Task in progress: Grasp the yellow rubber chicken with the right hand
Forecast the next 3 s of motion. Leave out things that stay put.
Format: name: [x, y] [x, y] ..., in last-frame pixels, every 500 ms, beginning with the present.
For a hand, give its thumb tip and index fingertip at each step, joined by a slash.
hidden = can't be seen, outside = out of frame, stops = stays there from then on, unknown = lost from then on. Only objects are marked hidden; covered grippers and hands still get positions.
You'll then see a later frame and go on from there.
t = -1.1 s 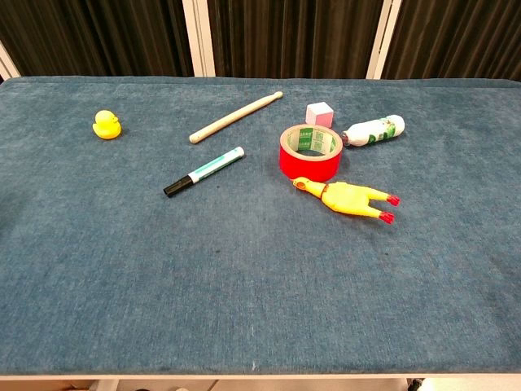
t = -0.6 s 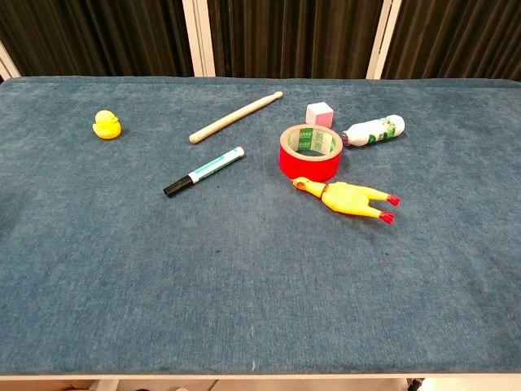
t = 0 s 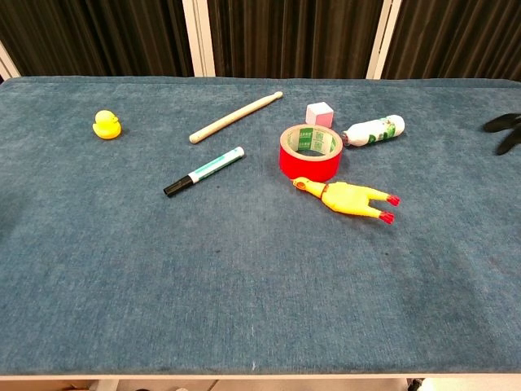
right robot hand: [519, 232]/[484, 128] [451, 239]/[405, 140] [422, 239]/[384, 146] [391, 238]/[358, 149] [365, 238]/[340, 165] [345, 220]/[334, 184] [336, 185]/[333, 170]

